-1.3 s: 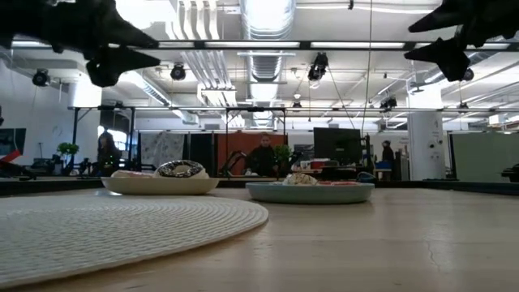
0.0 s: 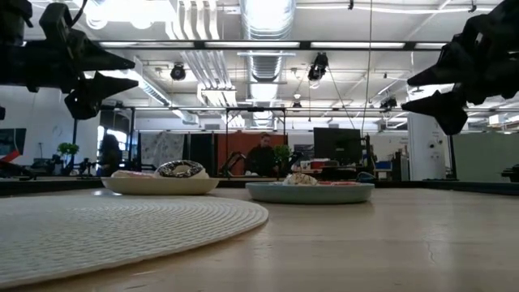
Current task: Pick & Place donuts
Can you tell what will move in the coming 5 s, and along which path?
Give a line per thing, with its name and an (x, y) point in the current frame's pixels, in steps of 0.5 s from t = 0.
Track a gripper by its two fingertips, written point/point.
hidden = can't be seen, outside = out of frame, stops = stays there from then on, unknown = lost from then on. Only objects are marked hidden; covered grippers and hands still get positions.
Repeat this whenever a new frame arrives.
robot's left gripper: (135, 89)/(134, 77) (135, 82)/(133, 68) (135, 83)/(133, 70) (136, 82)/(133, 78) (130, 81)/(121, 74) stops
robot's right gripper: (407, 86)/(402, 107) (418, 53)/(405, 79) (419, 55)/(406, 81) (419, 55)/(406, 81) (419, 55)/(406, 81) (419, 56)/(406, 82) (419, 54)/(405, 77) (442, 49)/(416, 61) stops

